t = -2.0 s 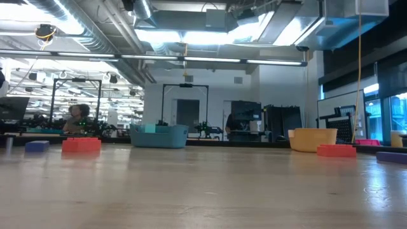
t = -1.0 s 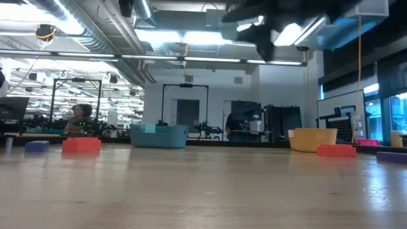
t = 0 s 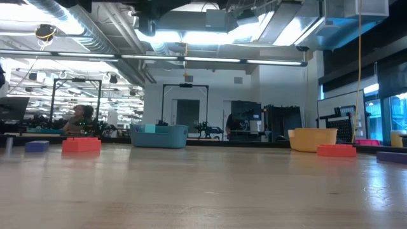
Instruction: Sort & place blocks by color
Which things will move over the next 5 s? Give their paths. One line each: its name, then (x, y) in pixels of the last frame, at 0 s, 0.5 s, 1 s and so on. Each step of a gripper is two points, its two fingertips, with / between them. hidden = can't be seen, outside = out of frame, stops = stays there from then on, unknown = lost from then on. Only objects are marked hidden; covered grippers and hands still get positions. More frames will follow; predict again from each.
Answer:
robot's left gripper: outside outside outside (158, 1)/outside outside outside (177, 35)/(181, 29) (169, 116)/(174, 114) (162, 133)/(168, 133) (159, 135)/(166, 135) (161, 122)/(170, 119)
robot's right gripper: outside outside outside/(190, 2) (260, 21)/(261, 36) outside/(253, 8) outside/(253, 3) outside/(253, 6) outside/(253, 10) stops

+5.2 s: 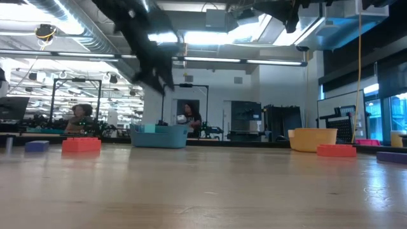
purple block: (394, 158) (394, 158) (394, 158) (394, 158) (394, 158) (381, 148) (359, 132) (337, 116) hidden hidden hidden
robot's left gripper: (165, 94)/(173, 90) outside outside outside outside outside outside outside stops
robot's right gripper: outside/(253, 7) outside/(253, 5) outside/(253, 3) (258, 7)/(263, 33) (372, 114)/(401, 120) (387, 157)/outside (402, 163)/outside (330, 115)/(335, 122) outside outside (238, 3)/(239, 10)

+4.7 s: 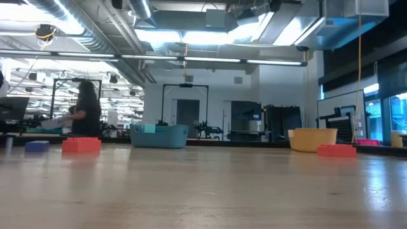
robot's left gripper: outside outside outside outside outside outside outside outside outside (84, 89)/(98, 84) (44, 130)/(64, 127)
robot's right gripper: outside (254, 46)/(258, 51) (306, 123)/(312, 123) (307, 141)/(314, 141) (298, 143)/(311, 145) (290, 114)/(305, 118) outside/(269, 9) outside outside outside outside

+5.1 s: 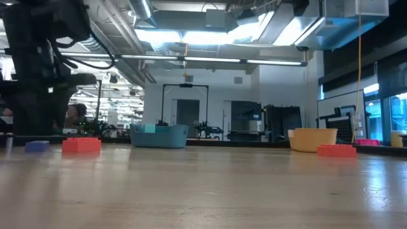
purple block: (37, 146) (37, 146) (37, 146) (58, 126) (111, 75) (163, 25) hidden hidden hidden hidden hidden
robot's left gripper: (41, 128)/(61, 126) (28, 140)/(52, 139) (31, 147)/(50, 146) (51, 131)/(62, 129) (131, 65)/(135, 59) (174, 19)/(175, 11) outside outside outside outside (220, 4)/outside

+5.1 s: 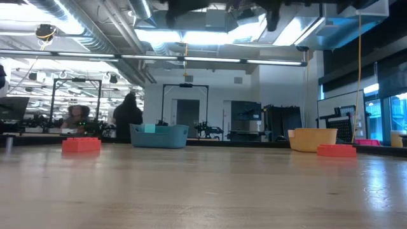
purple block: hidden hidden (271, 7) (281, 41) (301, 90) hidden hidden hidden hidden hidden hidden
robot's left gripper: (210, 4)/outside outside outside outside stops
robot's right gripper: outside outside outside (267, 25)/(270, 31) (305, 111)/(311, 111) (312, 133)/(320, 133) (310, 134)/(321, 134) (309, 133)/(321, 134) (308, 133)/(321, 134) (298, 119)/(309, 121) (263, 44)/(268, 53)

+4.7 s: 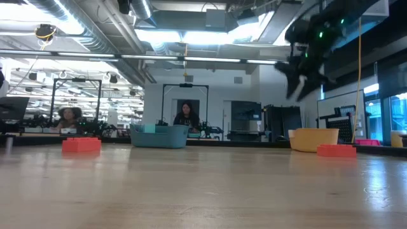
robot's left gripper: outside outside outside outside outside outside outside outside (161, 2)/outside (79, 107)/(94, 105) (79, 115)/(95, 114)
robot's right gripper: (287, 98)/(297, 100) outside/(259, 11) outside outside stops

